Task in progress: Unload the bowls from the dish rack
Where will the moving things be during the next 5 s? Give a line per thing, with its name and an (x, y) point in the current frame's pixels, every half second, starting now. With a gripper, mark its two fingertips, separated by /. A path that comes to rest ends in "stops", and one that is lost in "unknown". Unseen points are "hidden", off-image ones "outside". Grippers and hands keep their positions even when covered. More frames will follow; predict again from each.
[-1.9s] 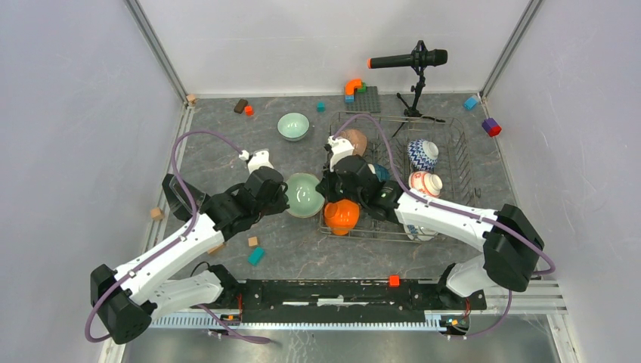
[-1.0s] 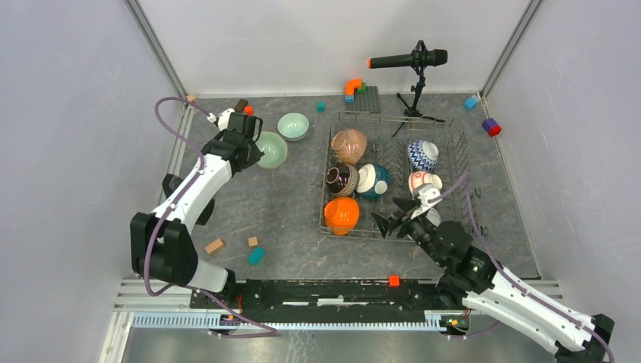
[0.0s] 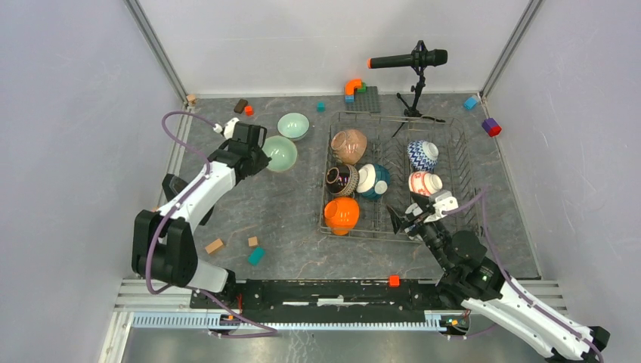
pale green bowl: (278, 153) (267, 145) (259, 136) (255, 130) stops
robot's left gripper: (264, 162)/(264, 162) (252, 150)/(252, 150) (250, 142)/(250, 142) (239, 145)/(239, 145) (243, 145)/(243, 145) (243, 146)/(247, 141) (237, 140)/(253, 120) (274, 141)/(292, 126) (279, 144)/(289, 127) (284, 140)/(290, 129) (286, 142)/(289, 137)
robot's right gripper: (386, 204)/(409, 192) (381, 202)/(405, 187) (394, 193)/(419, 182) (385, 199)/(411, 190) (384, 199)/(410, 189) (384, 199)/(410, 190) (389, 198)/(416, 192) stops

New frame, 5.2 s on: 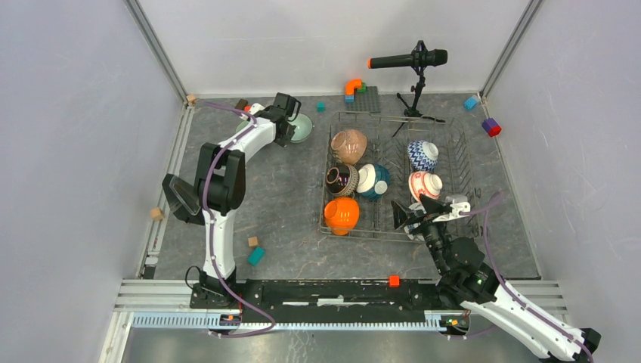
pale green bowl: (296, 127) (276, 110) (247, 117) (252, 129) stops
robot's left gripper: (287, 139)/(287, 139) (264, 122)/(264, 122) (245, 137)/(245, 137) (245, 143)/(245, 143) (244, 141)/(244, 141) (243, 142)/(245, 139) (241, 142)/(246, 134) (239, 142)/(244, 134) (238, 139)/(240, 136) (240, 141)/(240, 141) (240, 141)/(240, 141)

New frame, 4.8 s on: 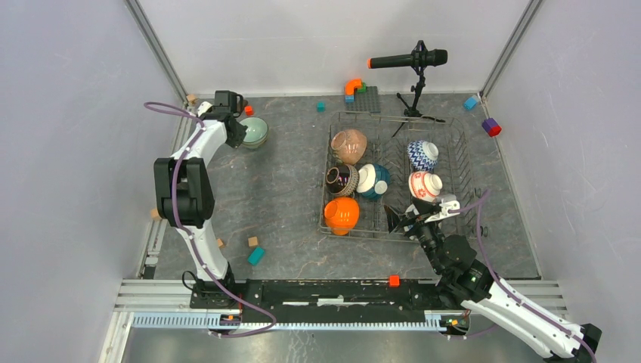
robot's left gripper: (240, 141)/(240, 141) (237, 147)/(242, 138) (239, 142)/(256, 123) (266, 108)/(266, 108) (263, 113)/(263, 113) (264, 118)/(264, 118) (265, 123)/(265, 123) (263, 121)/(263, 121) (268, 126)/(290, 116) (268, 175)/(290, 165) (284, 177)/(303, 166)
robot's right gripper: (384, 204)/(410, 198) (383, 205)/(409, 198) (381, 201)/(407, 193) (375, 200)/(402, 188) (377, 201)/(404, 190) (378, 201)/(405, 191) (379, 201)/(406, 191) (379, 201)/(406, 190) (375, 198)/(403, 188) (369, 172)/(397, 165) (360, 214)/(380, 205)

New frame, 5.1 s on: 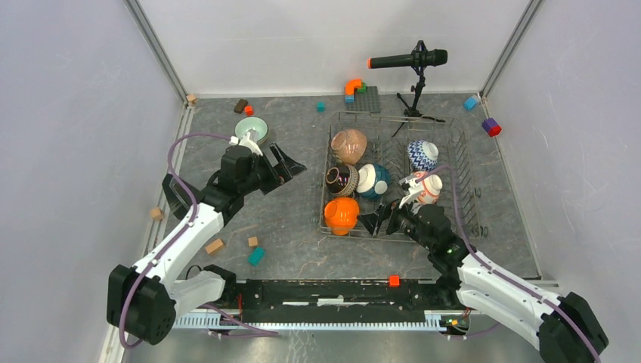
orange bowl with white inside: (342, 215) (342, 215) (342, 215) (341, 214) (340, 214) (338, 211) (337, 211) (337, 210) (340, 207) (340, 195) (332, 176)
robot's left gripper: (286, 179)/(304, 168) (286, 182)/(304, 171) (286, 187)/(304, 177) (287, 191)/(305, 181) (288, 192)/(306, 182) (290, 193)/(308, 183) (290, 194)/(308, 184) (290, 194)/(308, 184) (290, 194)/(308, 184) (283, 186)/(303, 176) (266, 156)/(289, 146)
robot's right gripper: (358, 215)/(377, 207) (354, 217)/(368, 212) (352, 213)/(364, 210) (347, 214)/(358, 210) (345, 218)/(350, 216) (343, 216)/(347, 216) (342, 214)/(345, 214) (339, 212)/(339, 212) (341, 209)/(342, 209) (342, 203)/(342, 203) (335, 192)/(336, 191)

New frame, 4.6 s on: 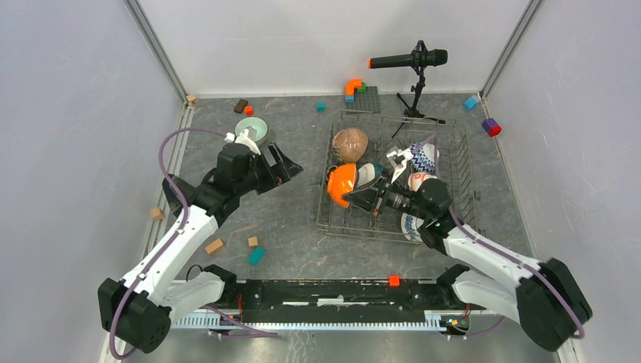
orange bowl with white inside: (343, 185) (329, 173) (336, 189) (341, 205) (336, 217) (335, 217) (333, 218) (330, 219) (330, 219) (296, 176) (270, 172)
robot's left gripper: (281, 179)/(301, 169) (257, 151)/(281, 139) (247, 164)/(272, 152) (285, 164)/(313, 167) (298, 178)/(326, 192) (305, 191)/(325, 206) (310, 197)/(321, 207) (317, 204)/(317, 204) (317, 204)/(317, 204) (281, 165)/(282, 165) (250, 183)/(250, 183)
robot's right gripper: (343, 194)/(344, 194) (326, 193)/(327, 192) (332, 204)/(332, 202) (343, 226)/(343, 225) (341, 236)/(341, 235) (340, 235)/(340, 234) (339, 235)/(338, 234) (334, 235)/(334, 234) (330, 249)/(328, 220) (331, 229)/(352, 192) (345, 181)/(373, 166)

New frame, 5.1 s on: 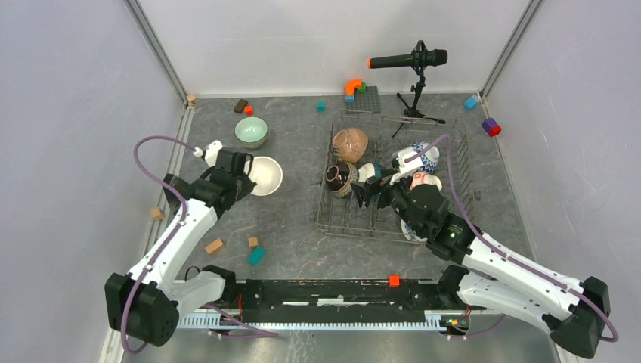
orange bowl with white inside: (263, 175) (249, 171) (243, 167) (242, 168) (241, 168) stops
robot's left gripper: (246, 185)/(246, 185) (235, 185)/(235, 185) (229, 182)/(229, 182) (229, 184)/(229, 184) (230, 183)/(230, 183) (228, 183)/(228, 181) (228, 184)/(231, 177) (226, 182)/(235, 162) (245, 163)/(263, 143) (285, 169)/(309, 166) (284, 178)/(309, 178)
robot's right gripper: (352, 182)/(379, 170) (359, 194)/(385, 185) (361, 199)/(386, 188) (363, 202)/(388, 189) (363, 203)/(388, 190) (364, 204)/(389, 192) (365, 205)/(390, 193) (367, 205)/(392, 193) (366, 183)/(395, 174) (374, 175)/(400, 172) (370, 179)/(393, 180)

